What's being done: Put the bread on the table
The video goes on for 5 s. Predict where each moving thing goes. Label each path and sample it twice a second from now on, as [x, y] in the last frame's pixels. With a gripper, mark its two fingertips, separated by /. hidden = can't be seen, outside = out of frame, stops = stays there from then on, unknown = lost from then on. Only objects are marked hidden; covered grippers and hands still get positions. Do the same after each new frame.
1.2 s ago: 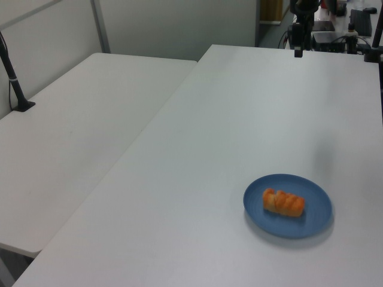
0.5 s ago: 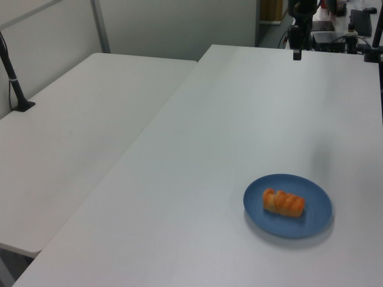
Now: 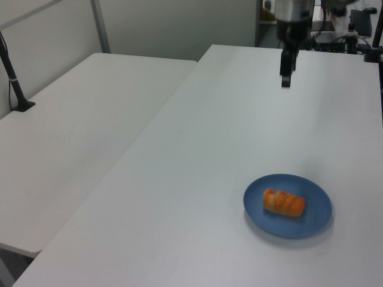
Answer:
golden bread roll: [284, 203] [284, 203] [284, 203] [284, 203] [284, 203] [283, 200] [287, 178] [286, 147] [289, 124] [304, 111] [310, 113]
gripper: [291, 72]/[286, 87] [297, 126]/[290, 145] [296, 168]/[288, 188] [291, 189]/[283, 209] [289, 196]/[285, 210] [287, 199]/[285, 206] [293, 177]/[291, 184] [288, 143]/[286, 148] [294, 122]/[292, 127] [309, 109]/[307, 113] [315, 109]/[313, 115]

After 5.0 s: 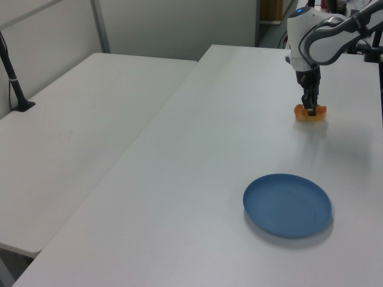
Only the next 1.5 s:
gripper: [315, 109]/[312, 115] [317, 102]/[311, 115] [302, 78]/[296, 92] [287, 55]/[281, 69]

